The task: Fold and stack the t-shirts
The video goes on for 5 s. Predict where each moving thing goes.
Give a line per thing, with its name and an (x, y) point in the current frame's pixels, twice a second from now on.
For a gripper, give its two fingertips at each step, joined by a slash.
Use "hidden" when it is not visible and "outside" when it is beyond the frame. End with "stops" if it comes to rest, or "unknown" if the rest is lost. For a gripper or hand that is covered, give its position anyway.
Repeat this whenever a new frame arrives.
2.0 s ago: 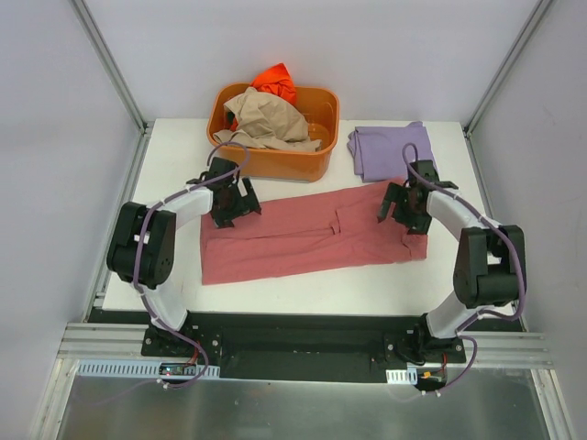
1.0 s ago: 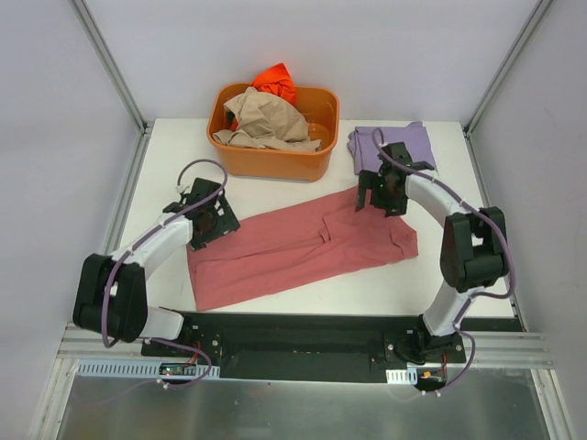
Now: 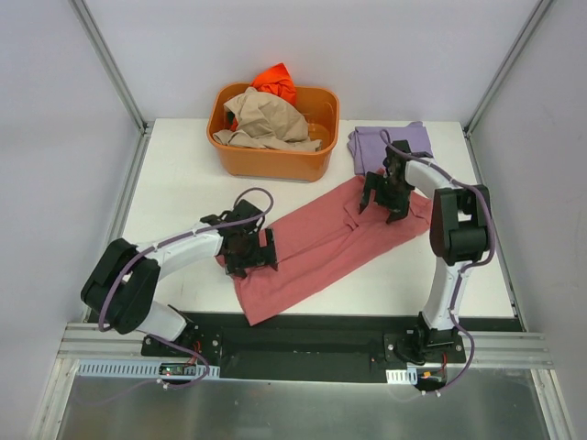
pinkish-red t-shirt: (323, 243) (328, 243) (320, 244) (310, 244) (313, 241) (317, 238) (320, 236) (322, 234) stops
robot's left gripper: (247, 275)/(277, 268) (251, 257)/(281, 255) (252, 259)/(282, 256) (256, 268)/(284, 264) (268, 269)/(295, 266) (231, 262)/(262, 255) (228, 286)/(251, 278) (241, 282)/(249, 278) (244, 282)/(248, 280) (245, 280)/(246, 280) (244, 271)/(245, 271)
robot's right gripper: (361, 213)/(387, 221) (393, 201)/(422, 209) (372, 203)/(398, 212) (328, 192)/(353, 195) (354, 168)/(377, 177) (352, 182)/(380, 184) (305, 260)/(329, 243) (273, 316)/(287, 293) (275, 313)/(286, 295) (281, 302)/(283, 298) (276, 303)/(276, 303)

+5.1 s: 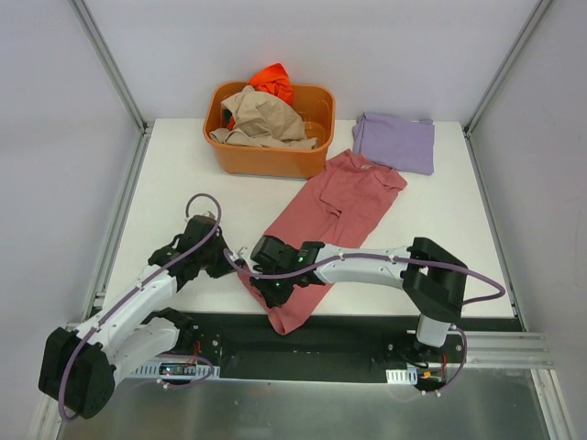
pinkish-red t-shirt: (324, 233) (317, 240) (322, 228) (326, 223) stops
robot's left gripper: (239, 265)/(240, 265) (228, 261)/(229, 261) (265, 215)/(265, 214) (287, 199)/(287, 199) (283, 202)/(299, 195) (257, 208)/(284, 199) (244, 238)/(272, 229) (243, 238)/(271, 229) (240, 239)/(268, 229) (239, 239)/(266, 229) (246, 244)/(269, 235)
robot's right gripper: (269, 306)/(269, 306) (259, 299)/(259, 299) (301, 251)/(301, 251) (326, 234)/(326, 234) (334, 236)/(344, 235) (339, 222)/(366, 218) (339, 255)/(365, 263) (338, 244)/(343, 246) (341, 237)/(342, 237) (344, 237)/(365, 239) (321, 246)/(343, 235)

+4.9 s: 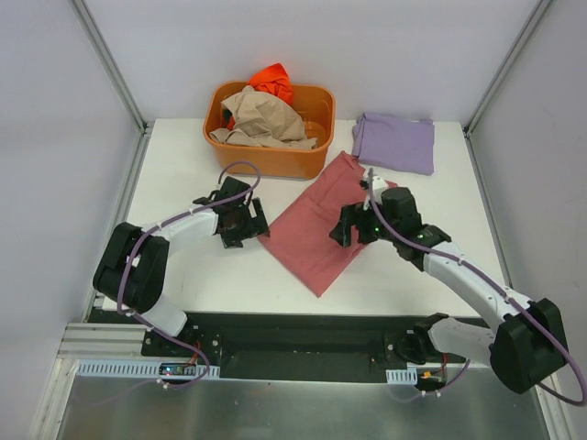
pinkish-red t-shirt: (330, 221) (330, 221) (331, 220) (320, 232) (299, 252) (291, 255) (295, 246) (297, 246) (300, 245) (303, 244) (306, 244)
robot's left gripper: (244, 244)/(268, 234) (254, 238)/(267, 233) (261, 236)/(262, 236) (247, 243)/(247, 243) (210, 237)/(210, 237) (231, 215)/(231, 215) (266, 190)/(266, 189) (290, 189)/(291, 189) (287, 192)/(315, 189) (277, 202)/(305, 200) (272, 230)/(300, 227)
robot's right gripper: (330, 234)/(354, 227) (297, 293)/(312, 269) (310, 294)/(319, 280) (302, 300)/(302, 299) (263, 311)/(263, 310) (289, 279)/(290, 278) (322, 256)/(323, 255) (335, 255)/(337, 255) (338, 251)/(361, 249) (297, 260)/(312, 252) (321, 251)/(342, 253)

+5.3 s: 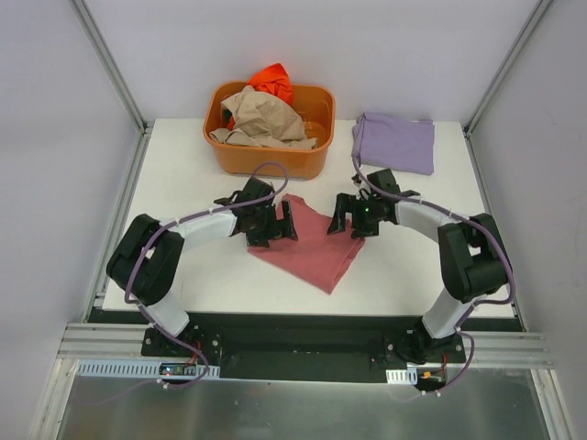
pinkish-red t-shirt: (308, 244) (310, 247) (310, 248) (310, 248) (318, 234) (326, 220) (336, 204) (367, 176) (376, 154) (379, 127) (382, 111)
robot's left gripper: (270, 244)/(297, 238) (273, 250)/(301, 245) (250, 232)/(278, 223) (245, 234)/(273, 225) (239, 234)/(267, 225) (231, 233)/(259, 221) (221, 233)/(249, 221) (214, 233)/(242, 219) (209, 235)/(237, 221) (205, 235)/(233, 221) (204, 236)/(232, 222)
robot's right gripper: (329, 232)/(352, 235) (373, 186)/(403, 190) (343, 244)/(371, 250) (341, 260)/(365, 265) (338, 252)/(351, 254) (345, 235)/(345, 235) (369, 186)/(369, 186) (389, 158)/(390, 158) (393, 136)/(394, 136) (390, 108)/(390, 108) (393, 93)/(394, 93)

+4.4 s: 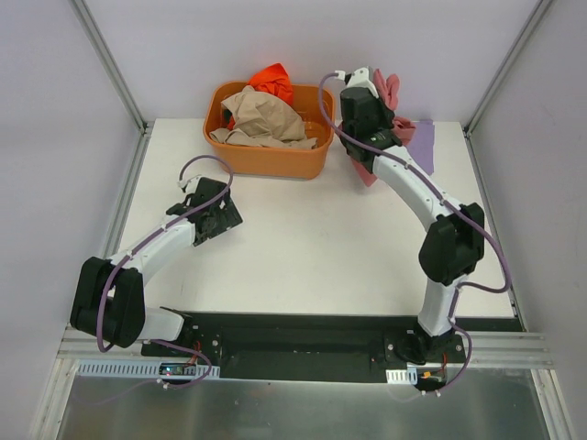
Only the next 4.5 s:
pinkish-red t-shirt: (378, 132) (382, 109) (386, 117) (390, 125) (394, 132) (399, 135) (402, 137) stops
robot's left gripper: (206, 236)/(234, 222) (203, 236)/(232, 222) (203, 237)/(231, 223) (205, 235)/(232, 222) (209, 235)/(236, 222) (209, 234)/(237, 221) (209, 236)/(237, 222) (209, 234)/(237, 220) (208, 228)/(236, 214) (191, 224)/(220, 207)
robot's right gripper: (392, 113)/(392, 113) (393, 93)/(393, 93) (392, 88)/(392, 88) (397, 92)/(397, 92) (435, 123)/(435, 123) (427, 127)/(444, 131) (419, 126)/(446, 134) (388, 149)/(413, 153) (392, 146)/(419, 145) (423, 154)/(454, 165)

